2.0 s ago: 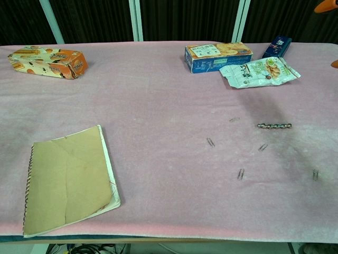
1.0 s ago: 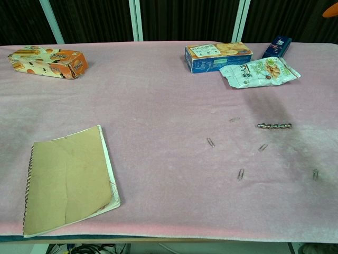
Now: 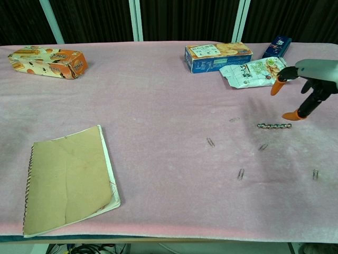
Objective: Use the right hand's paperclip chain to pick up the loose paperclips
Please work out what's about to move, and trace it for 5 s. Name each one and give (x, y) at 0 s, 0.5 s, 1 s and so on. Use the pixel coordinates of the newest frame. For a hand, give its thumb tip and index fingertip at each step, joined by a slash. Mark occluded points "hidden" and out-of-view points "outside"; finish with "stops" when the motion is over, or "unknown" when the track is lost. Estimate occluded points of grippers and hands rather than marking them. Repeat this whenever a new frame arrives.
silver magnetic bead chain: (275, 126) (275, 126) (275, 126) (275, 126) (275, 126) (275, 126) (275, 126) (278, 126) (282, 125) (278, 122) (263, 114)
right robot hand with orange fingertips: (283, 116)/(273, 94) (255, 115)/(248, 98) (258, 124)/(255, 112) (258, 126)/(257, 118) (257, 128)/(257, 121) (257, 129)/(258, 124) (258, 129)/(260, 124) (261, 128)/(262, 124) (265, 129)/(266, 124) (262, 122)/(264, 118) (255, 110)/(255, 106)

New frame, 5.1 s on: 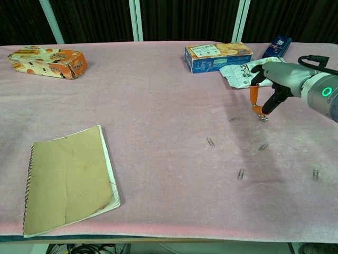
silver magnetic bead chain: (260, 113) (246, 109) (236, 107) (229, 111) (223, 125) (219, 138) (221, 132) (231, 128) (252, 130) (260, 136) (264, 137)
metal paperclip: (234, 120) (234, 119) (229, 117) (221, 122) (215, 137) (210, 150) (213, 144) (222, 140) (241, 143) (248, 147) (253, 149)
metal paperclip: (211, 142) (211, 142) (211, 142) (211, 142) (211, 142) (211, 142) (214, 139) (222, 137) (242, 139) (248, 144) (253, 145)
right robot hand with orange fingertips: (253, 107)/(253, 103) (244, 101)/(245, 97) (237, 98)/(238, 94) (231, 102)/(232, 98) (225, 117)/(226, 112) (220, 130)/(220, 125) (222, 123)/(222, 119) (233, 119)/(233, 115) (255, 121)/(256, 116) (264, 127)/(264, 122) (268, 128)/(269, 123)

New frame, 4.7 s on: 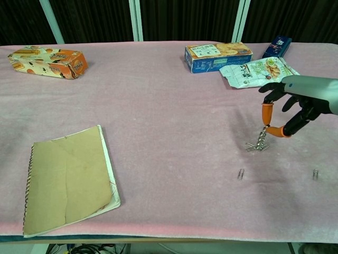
silver magnetic bead chain: (262, 138) (266, 136) (258, 146) (250, 157) (252, 164) (250, 168) (249, 170) (250, 166) (257, 156) (286, 145) (305, 145)
metal paperclip: (251, 149) (254, 148) (245, 158) (239, 169) (241, 175) (238, 180) (237, 182) (238, 178) (243, 169) (270, 158) (289, 158)
metal paperclip: (251, 145) (254, 144) (245, 155) (239, 165) (241, 171) (238, 176) (237, 177) (238, 174) (243, 165) (270, 155) (289, 154)
metal paperclip: (265, 148) (269, 147) (259, 158) (254, 167) (255, 173) (253, 178) (252, 180) (253, 176) (259, 168) (285, 157) (304, 157)
metal paperclip: (241, 174) (241, 174) (241, 174) (241, 174) (241, 175) (240, 177) (239, 178) (241, 175) (246, 166) (273, 155) (292, 155)
right robot hand with orange fingertips: (266, 129)/(267, 124) (269, 127)/(270, 122) (264, 135)/(263, 130) (254, 149)/(254, 143) (256, 156)/(256, 150) (254, 160)/(253, 155) (254, 161)/(253, 156) (255, 157)/(254, 151) (262, 147)/(262, 141) (293, 136)/(293, 130) (313, 136)/(313, 131)

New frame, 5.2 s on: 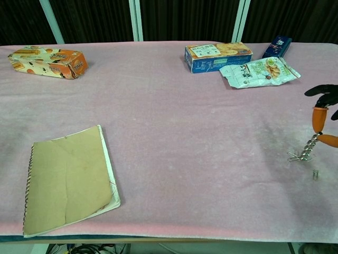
silver magnetic bead chain: (311, 147) (315, 156) (325, 159) (327, 161) (322, 145) (312, 107) (306, 103) (298, 113) (286, 122) (276, 132) (266, 144)
metal paperclip: (294, 159) (297, 167) (306, 172) (308, 173) (304, 157) (297, 120) (292, 116) (286, 124) (278, 132) (274, 136) hidden
metal paperclip: (294, 156) (297, 164) (306, 169) (308, 170) (304, 154) (297, 117) (293, 113) (287, 121) (278, 129) (275, 133) hidden
metal paperclip: (309, 158) (313, 169) (322, 173) (323, 175) (319, 158) (311, 120) (306, 115) (299, 123) (291, 130) (286, 134) hidden
metal paperclip: (297, 157) (300, 165) (308, 169) (310, 171) (307, 155) (300, 118) (296, 114) (290, 122) (281, 130) (277, 134) hidden
metal paperclip: (315, 175) (315, 175) (315, 175) (317, 175) (313, 158) (306, 120) (301, 116) (294, 124) (286, 132) (281, 136) hidden
right robot hand with orange fingertips: (318, 137)/(318, 132) (324, 147)/(324, 142) (333, 152)/(334, 147) (337, 154)/(337, 150) (330, 136)/(331, 131) (319, 97)/(319, 93) (311, 95)/(311, 90) (301, 104)/(302, 100) (286, 116)/(286, 112) (272, 126)/(269, 114) (261, 133)/(247, 100)

